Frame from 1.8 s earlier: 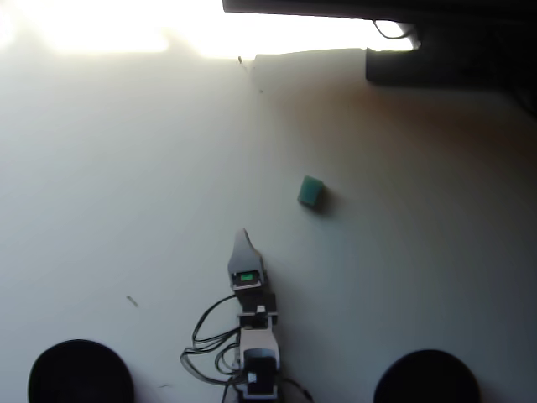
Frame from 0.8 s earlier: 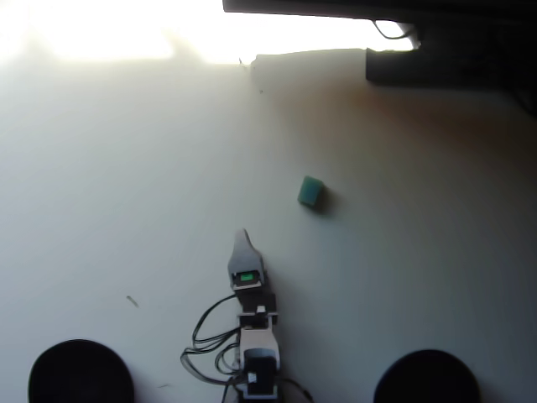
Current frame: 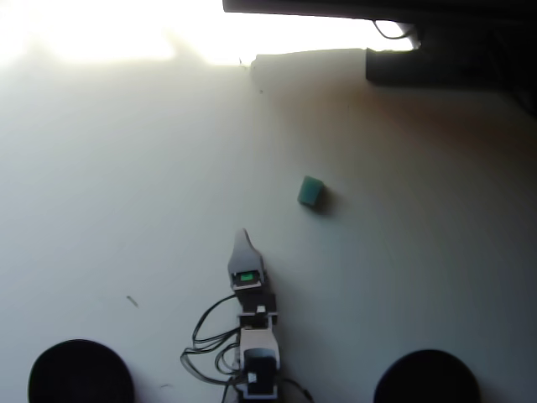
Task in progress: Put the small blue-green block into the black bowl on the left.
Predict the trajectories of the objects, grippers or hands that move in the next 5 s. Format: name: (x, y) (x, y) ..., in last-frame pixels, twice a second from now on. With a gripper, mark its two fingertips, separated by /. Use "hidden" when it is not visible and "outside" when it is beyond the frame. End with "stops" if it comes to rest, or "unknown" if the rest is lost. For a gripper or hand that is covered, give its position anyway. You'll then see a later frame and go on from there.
small blue-green block: (310, 191) (310, 191) (310, 191) (316, 192) (321, 193) (298, 203) (231, 234) (163, 283) (94, 332) (85, 352) (77, 371)
gripper: (246, 219)/(249, 242) (251, 215)/(259, 233) (264, 202)/(278, 225) (292, 180)/(308, 203) (303, 177)/(317, 198) (295, 197)/(299, 203) (217, 244)/(223, 250) (165, 306)/(173, 310) (107, 342)/(116, 344) (106, 387)/(115, 387) (93, 384)/(117, 385)

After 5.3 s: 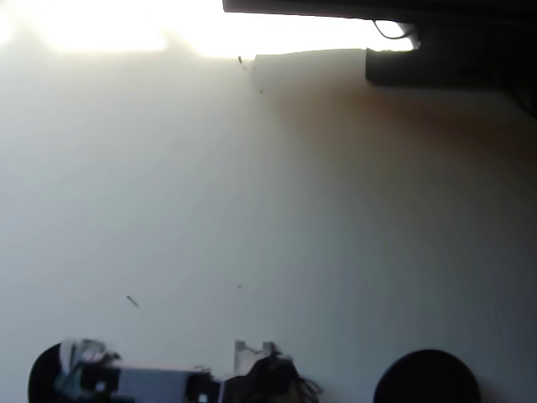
gripper: (97, 345)/(122, 352) (176, 250)/(195, 274) (246, 231)/(252, 254) (245, 242)/(251, 266) (245, 234)/(247, 258) (257, 232)/(253, 257) stops

